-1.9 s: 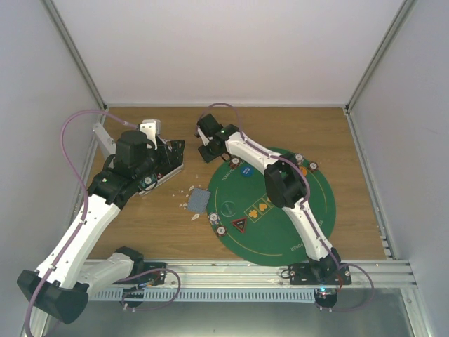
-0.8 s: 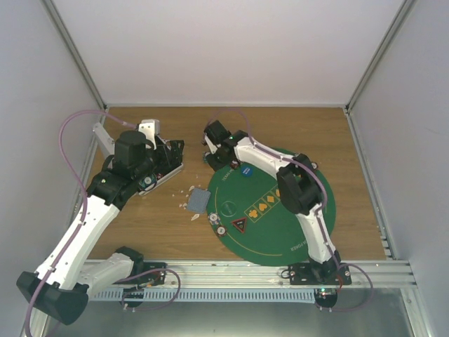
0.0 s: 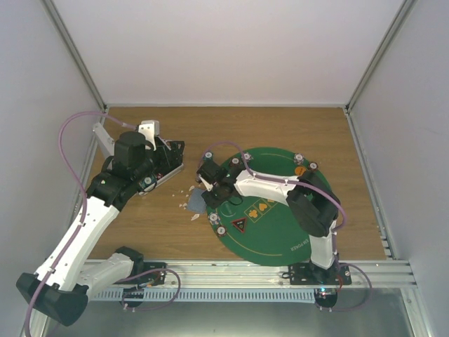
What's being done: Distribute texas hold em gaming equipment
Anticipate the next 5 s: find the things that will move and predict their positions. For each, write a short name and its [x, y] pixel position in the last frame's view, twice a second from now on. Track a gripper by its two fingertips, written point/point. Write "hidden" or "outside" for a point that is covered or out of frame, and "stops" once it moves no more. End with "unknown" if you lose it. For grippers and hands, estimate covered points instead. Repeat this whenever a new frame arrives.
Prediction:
robot's right gripper: [207, 202]/[215, 196] [211, 208]/[219, 201] [209, 207]/[216, 200] [208, 207]/[217, 199] [209, 205]/[219, 197] [205, 167]/[220, 159] [202, 157]/[219, 150] [201, 157]/[215, 150] [202, 158]/[214, 152] stops

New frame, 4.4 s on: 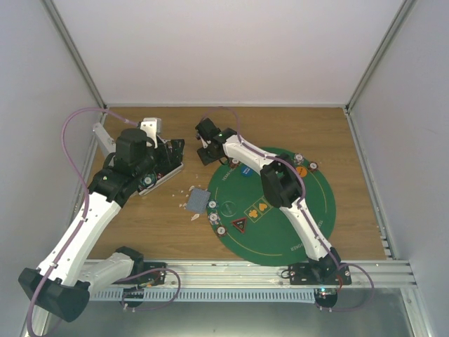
robot's right gripper: [203, 159]/[214, 154] [204, 158]/[213, 154] [204, 158]/[212, 154] [204, 157]/[212, 153] [203, 156]/[212, 152] [204, 153]/[212, 149] [217, 164]/[226, 161] [218, 168]/[227, 164] [218, 168]/[227, 164] stops

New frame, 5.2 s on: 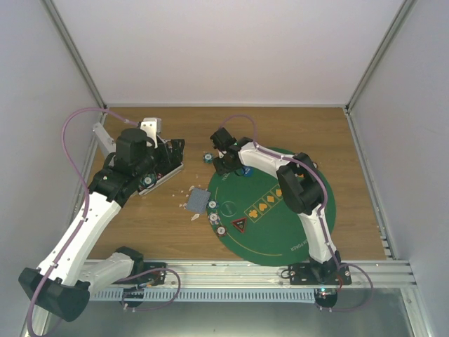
robot's right gripper: [218, 169]/[230, 165] [205, 151]/[221, 144] [201, 159]/[220, 151] [202, 162]/[217, 155] [203, 162]/[216, 156] [202, 163]/[212, 158] [203, 163]/[211, 159] [203, 159]/[211, 155] [206, 157]/[214, 153] [247, 154]/[257, 152] [293, 166]/[304, 168]

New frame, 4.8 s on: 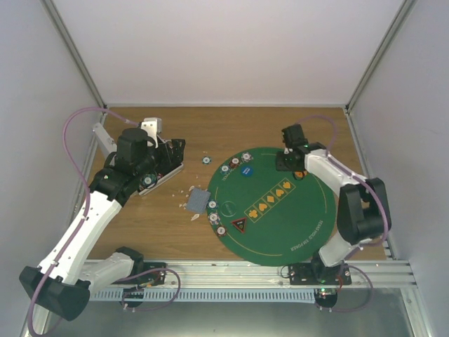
robot's left gripper: [158, 142]/[184, 141] [158, 142]/[184, 141] [158, 142]/[184, 141] [158, 142]/[184, 141] [158, 142]/[184, 141] [159, 142]/[185, 142] [173, 159]/[199, 160] [184, 200]/[208, 205] [182, 206]/[206, 211] [186, 200]/[208, 205] [184, 199]/[206, 207]
robot's right gripper: [280, 164]/[290, 164] [314, 178]/[324, 182] [315, 179]/[324, 183] [313, 180]/[323, 184] [313, 179]/[324, 183] [313, 173]/[329, 180] [303, 162]/[327, 169] [293, 156]/[317, 159] [287, 164]/[308, 165] [286, 161]/[306, 162] [283, 160]/[303, 162]

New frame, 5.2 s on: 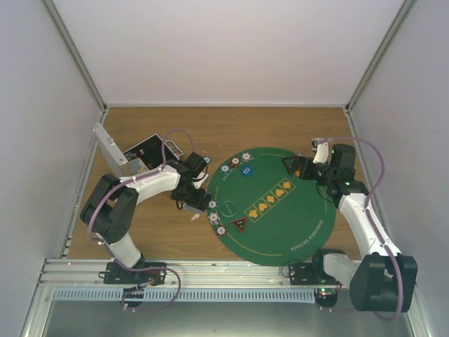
blue-backed card deck: [197, 200] [196, 200] [195, 199] [193, 198] [193, 198] [193, 198] [192, 198] [192, 198] [202, 188] [216, 192] [230, 201]
blue-backed playing card: [197, 200] [196, 200] [195, 199] [193, 198] [193, 198] [193, 198] [192, 198] [192, 198] [202, 188] [216, 192] [230, 200]
robot's left gripper: [185, 199]/[206, 208] [186, 199]/[207, 208] [183, 200]/[201, 208] [182, 198]/[202, 208] [185, 198]/[201, 206] [184, 197]/[202, 206] [185, 197]/[199, 205] [186, 196]/[199, 204] [190, 188]/[203, 196] [218, 195]/[228, 207] [223, 200]/[230, 213]
robot's right gripper: [283, 160]/[302, 162] [282, 160]/[301, 162] [282, 160]/[300, 162] [281, 160]/[300, 162] [281, 160]/[299, 161] [281, 157]/[299, 159] [281, 155]/[299, 158] [280, 157]/[297, 160] [270, 158]/[287, 160] [250, 179]/[264, 182] [243, 193]/[254, 199]

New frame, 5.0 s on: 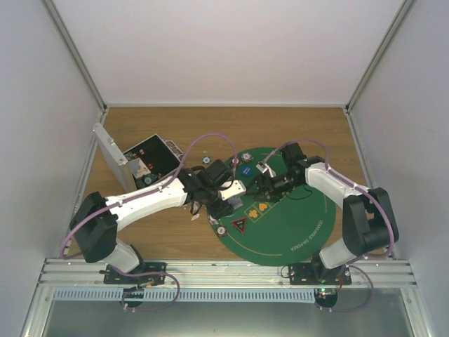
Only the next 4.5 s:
blue-backed card deck: [232, 201] [233, 204] [234, 205] [234, 205] [234, 206] [233, 205] [230, 204] [227, 202] [218, 194] [212, 187]
blue-backed playing card: [232, 201] [233, 203] [234, 204] [235, 204] [236, 204] [239, 202] [251, 193] [264, 183] [263, 178] [248, 176]
robot's left gripper: [223, 200]/[230, 214] [225, 203]/[231, 216] [225, 203]/[232, 217] [225, 203]/[232, 217] [225, 203]/[231, 217] [225, 203]/[231, 217] [225, 203]/[231, 217] [222, 204]/[228, 218] [204, 188]/[214, 199] [202, 187]/[212, 197]
robot's right gripper: [243, 194]/[253, 199] [238, 198]/[246, 203] [235, 203]/[243, 207] [236, 204]/[244, 207] [239, 203]/[245, 206] [242, 202]/[244, 203] [245, 201]/[245, 201] [263, 188]/[263, 188] [272, 180]/[272, 180] [250, 177]/[250, 177]

